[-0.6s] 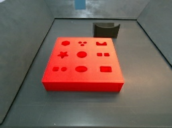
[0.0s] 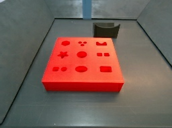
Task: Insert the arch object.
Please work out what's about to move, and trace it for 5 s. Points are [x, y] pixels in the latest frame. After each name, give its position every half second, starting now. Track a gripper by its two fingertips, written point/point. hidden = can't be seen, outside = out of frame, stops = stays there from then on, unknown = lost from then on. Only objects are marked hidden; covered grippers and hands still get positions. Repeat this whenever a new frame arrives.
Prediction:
blue arch peg: [87, 6] [96, 13] [103, 21] [104, 28] [107, 30] [110, 28] [112, 28] [109, 30] [105, 29] [105, 30] [106, 31]
gripper: outside [105, 8]/[92, 8] [111, 17]/[100, 16] [111, 27]/[101, 24] [112, 29]/[104, 25] [116, 28]/[111, 24] [114, 28]/[111, 24] [109, 30]/[107, 25] [105, 30]/[105, 25] [105, 31]/[104, 26] [108, 32]/[107, 27]

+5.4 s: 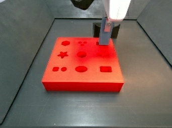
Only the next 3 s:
blue arch peg: [106, 31] [105, 31] [105, 32] [104, 32] [104, 32] [103, 34] [102, 41]
gripper: [107, 32]/[106, 27] [106, 32]/[105, 27] [106, 32]/[105, 28] [105, 32]/[104, 28] [105, 32]/[104, 28] [104, 34]/[103, 30] [102, 43]/[101, 38]

